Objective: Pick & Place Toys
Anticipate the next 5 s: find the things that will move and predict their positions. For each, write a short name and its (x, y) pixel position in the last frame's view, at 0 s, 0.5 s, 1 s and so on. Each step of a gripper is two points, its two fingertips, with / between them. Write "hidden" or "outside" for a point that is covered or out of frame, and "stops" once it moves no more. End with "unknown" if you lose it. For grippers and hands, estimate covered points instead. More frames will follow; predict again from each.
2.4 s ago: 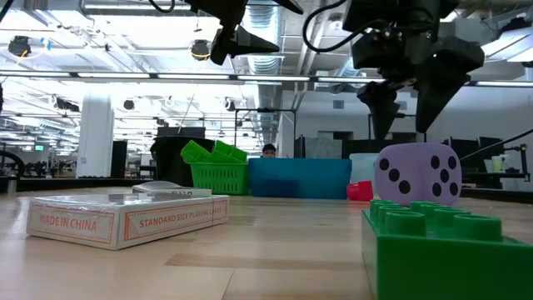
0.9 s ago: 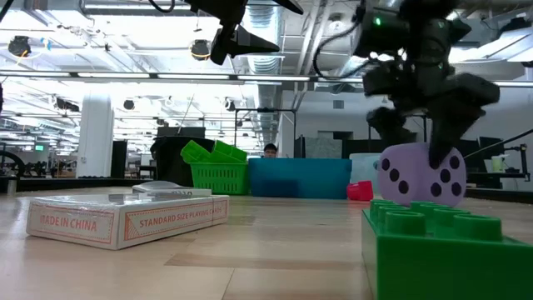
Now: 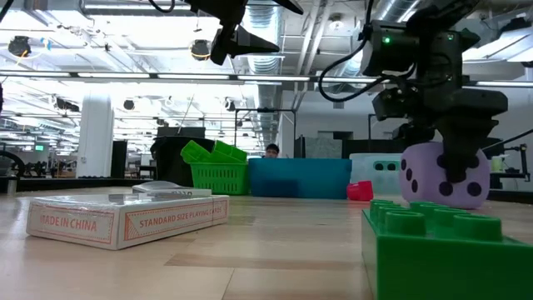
purple foam die: (445, 176) (438, 173) (379, 101) (362, 79) (370, 98) (374, 117) (377, 133) (381, 148) (379, 153) (391, 175) (391, 175)
robot's left gripper: (279, 48)/(301, 13) (279, 48)/(301, 13) (279, 48)/(301, 13) (272, 39)/(293, 4) (234, 14)/outside (224, 16)/outside stops
robot's right gripper: (452, 183)/(421, 186) (439, 179)/(420, 182) (365, 104)/(361, 114) (349, 81)/(363, 82) (350, 95)/(381, 98) (356, 144)/(384, 139) (365, 147)/(395, 139) (360, 147)/(394, 141) (359, 147)/(394, 141) (361, 127)/(397, 123) (319, 63)/(343, 79)

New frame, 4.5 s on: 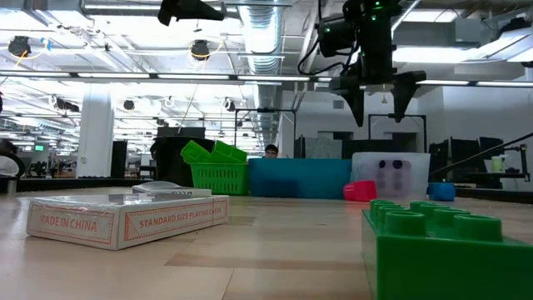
card pack with hang tab: (172, 192) (172, 192) (172, 192) (172, 192) (172, 192) (172, 192) (172, 192) (172, 192) (172, 185) (172, 176) (172, 167)
robot's left gripper: (224, 18)/outside (223, 18)/outside (221, 20)/outside (199, 82)/(224, 54) (157, 107)/(170, 88) (120, 173)/(121, 164) (146, 171)/(153, 163) (151, 188)/(158, 185) (151, 190)/(156, 187) (153, 188)/(153, 188) (158, 142)/(158, 142)
robot's right gripper: (361, 127)/(397, 123) (319, 63)/(343, 79) outside/(403, 21) outside/(431, 20) outside/(374, 34) outside/(283, 68) outside/(282, 67) (238, 2)/(282, 70) (242, 4)/(282, 67) stops

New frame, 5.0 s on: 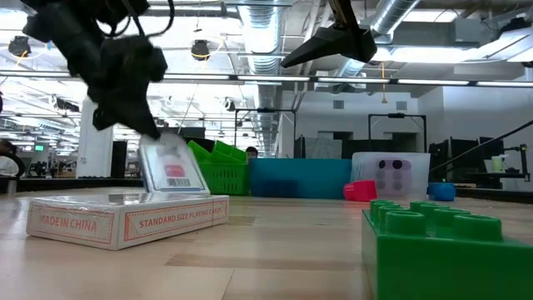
card pack with hang tab: (172, 167) (180, 120) (197, 87) (188, 91) (191, 96) (189, 110) (189, 123) hidden hidden hidden hidden
robot's left gripper: (158, 142)/(158, 142) (175, 78)/(175, 78) (190, 53)/(190, 53) (185, 60)/(185, 60) (179, 67)/(179, 67) (182, 81)/(182, 81) (185, 93)/(185, 93) (181, 94)/(183, 94) (177, 92)/(188, 84) (193, 36)/(197, 17) (205, 15)/outside
robot's right gripper: (242, 3)/(282, 66) (241, 5)/(280, 67) (239, 6)/(278, 68) (239, 10)/(277, 69) (240, 11)/(277, 69) (238, 16)/(274, 72) (240, 18)/(276, 74) (241, 19)/(277, 75) (251, 4)/(282, 60) outside/(336, 9) outside/(347, 8)

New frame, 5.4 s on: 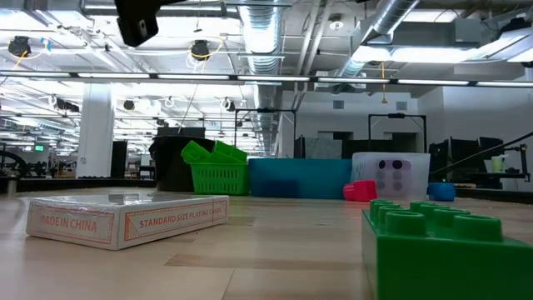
robot's left gripper: outside outside (142, 74)/(144, 21) (125, 105)/(140, 31) (147, 62)/outside (120, 91)/(177, 19) (81, 87)/(150, 22) (86, 159)/(153, 117) (92, 174)/(161, 132) (141, 156)/(213, 102) (105, 181)/(171, 136)
robot's right gripper: outside/(355, 1) outside outside outside/(354, 7) outside/(349, 14) outside outside outside outside outside outside

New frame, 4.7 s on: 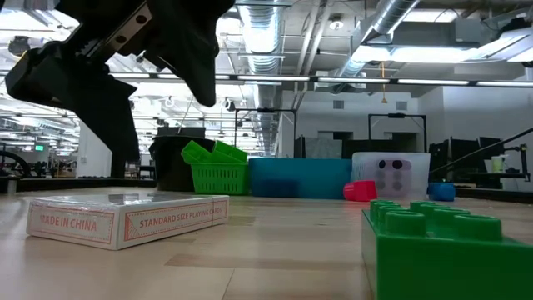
red and white playing card box: (127, 218) (124, 218) (123, 218) (123, 218) (123, 218) (111, 218) (86, 216) (75, 211) (74, 208) (94, 208) (114, 208)
robot's left gripper: (136, 159)/(207, 108) (78, 206)/(139, 169) (71, 232)/(123, 205) (75, 230)/(116, 209) (62, 233)/(101, 211) (56, 219)/(93, 196) (67, 192)/(98, 168) (21, 196)/(39, 191) (74, 191)/(80, 186) (80, 192)/(86, 185) (81, 191)/(86, 183)
robot's right gripper: outside outside outside outside (365, 10)/(352, 99) outside/(302, 82) (287, 58)/(265, 99) (263, 106)/(250, 135) (253, 138)/(235, 147) (147, 173)/(153, 176) (153, 195)/(165, 194)

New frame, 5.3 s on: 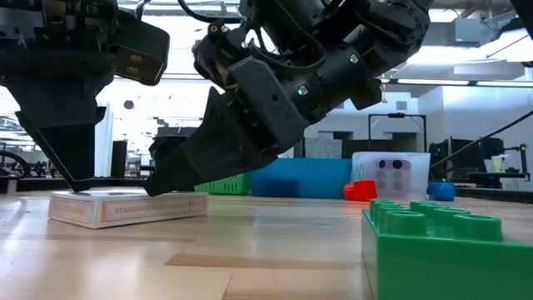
red and white playing card box: (127, 208) (100, 208) (83, 209) (82, 209) stops
robot's left gripper: (82, 190)/(85, 181) (74, 191)/(70, 189) (73, 201)/(69, 201) (72, 202)/(70, 202) (73, 203)/(73, 201) (72, 203)/(74, 201) (74, 197)/(76, 193) (82, 189)/(85, 185) (84, 187)/(88, 182) (85, 186)/(89, 180) (88, 185)/(92, 180)
robot's right gripper: (153, 191)/(167, 190) (152, 190)/(167, 193) (134, 164)/(153, 181) (114, 114)/(138, 129) (136, 150)/(156, 158) (145, 160)/(164, 171) (144, 154)/(164, 174) (146, 151)/(164, 178) (143, 158)/(169, 174) (141, 157)/(168, 173) (139, 179)/(165, 186)

